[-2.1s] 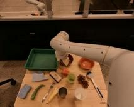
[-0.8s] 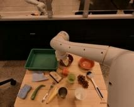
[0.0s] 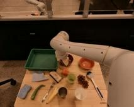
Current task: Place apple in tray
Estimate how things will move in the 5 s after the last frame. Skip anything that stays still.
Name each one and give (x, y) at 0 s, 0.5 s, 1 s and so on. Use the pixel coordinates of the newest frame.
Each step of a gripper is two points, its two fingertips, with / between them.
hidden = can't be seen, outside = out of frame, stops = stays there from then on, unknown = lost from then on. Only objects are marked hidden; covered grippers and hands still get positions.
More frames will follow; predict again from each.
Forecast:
robot's right gripper: (66, 65)/(56, 60) (66, 65)/(56, 60) (66, 64)/(55, 60) (65, 64)/(54, 63) (66, 65)/(55, 65) (71, 66)/(60, 66) (71, 68)/(61, 67) (71, 69)/(60, 70) (70, 70)/(60, 70) (69, 70)/(59, 71) (68, 71)/(58, 72)

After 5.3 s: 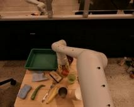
red apple: (65, 72) (65, 72) (65, 73) (65, 72) (65, 70) (62, 67) (59, 66) (57, 65) (56, 65) (54, 65) (52, 64)
robot's right gripper: (68, 71)/(58, 73) (68, 72)/(58, 74) (67, 73)/(60, 74) (64, 72)/(63, 72) (64, 71)/(63, 71) (61, 68)/(60, 68) (58, 67)/(57, 67) (55, 66)/(54, 66) (55, 66)/(54, 67) (52, 66)/(52, 66) (51, 65)/(50, 65)

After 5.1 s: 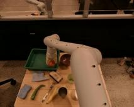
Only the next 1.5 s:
robot's right gripper: (50, 64)/(49, 64) (49, 64)/(48, 64) (49, 66)/(48, 66) (52, 65)/(45, 67)

